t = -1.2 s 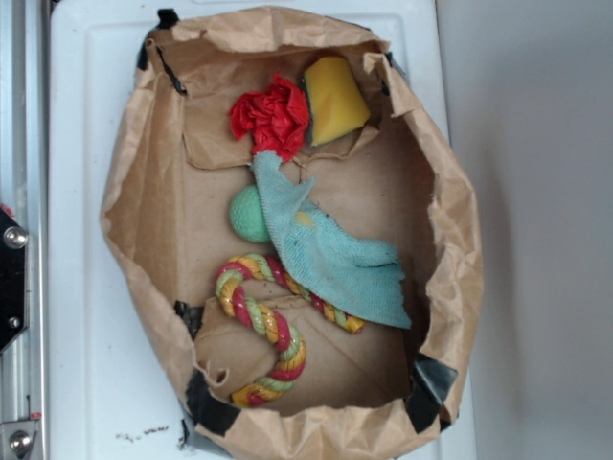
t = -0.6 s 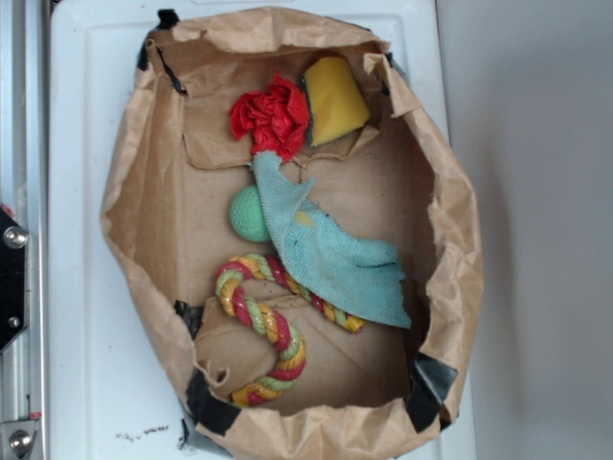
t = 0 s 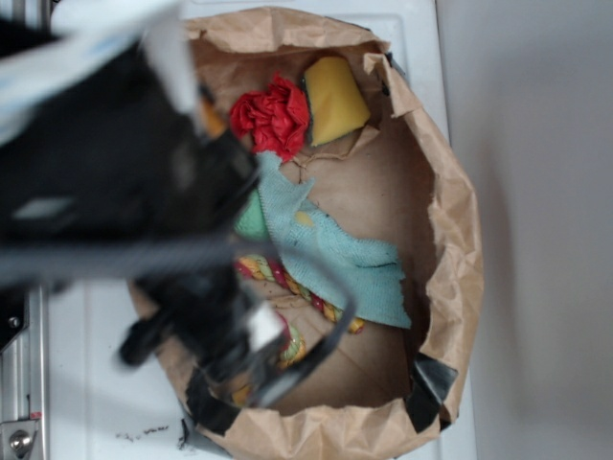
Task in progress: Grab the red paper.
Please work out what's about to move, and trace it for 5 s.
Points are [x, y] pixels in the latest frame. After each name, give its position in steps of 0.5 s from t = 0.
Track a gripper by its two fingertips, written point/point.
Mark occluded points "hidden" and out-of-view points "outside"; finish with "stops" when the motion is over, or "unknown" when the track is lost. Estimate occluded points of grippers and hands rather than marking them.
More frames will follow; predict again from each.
black robot gripper: [257, 326]/[134, 225] [316, 278]/[198, 176] [319, 262]/[199, 162] [311, 241]/[193, 147] [316, 179]/[206, 103] [322, 171]/[218, 98] [314, 174]/[215, 102] [306, 179]/[211, 108] [302, 180]/[212, 111] [306, 174]/[223, 107] [325, 168]/[246, 102]

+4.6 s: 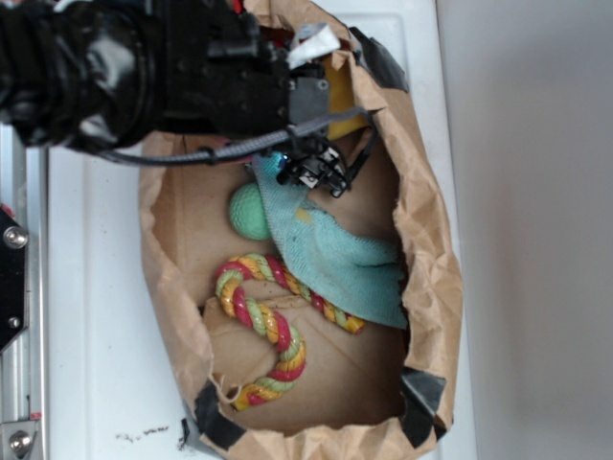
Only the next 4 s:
crumpled red paper: hidden hidden hidden hidden hidden hidden [290, 107] [293, 153] [290, 188]
black robot gripper: [307, 172]/[228, 105] [329, 167]/[251, 101] [342, 153]/[274, 97] [339, 138]/[288, 97] [335, 134]/[292, 98] [323, 134]/[282, 96] [306, 146]/[268, 96] [300, 192]/[274, 135] [290, 228]/[277, 166]

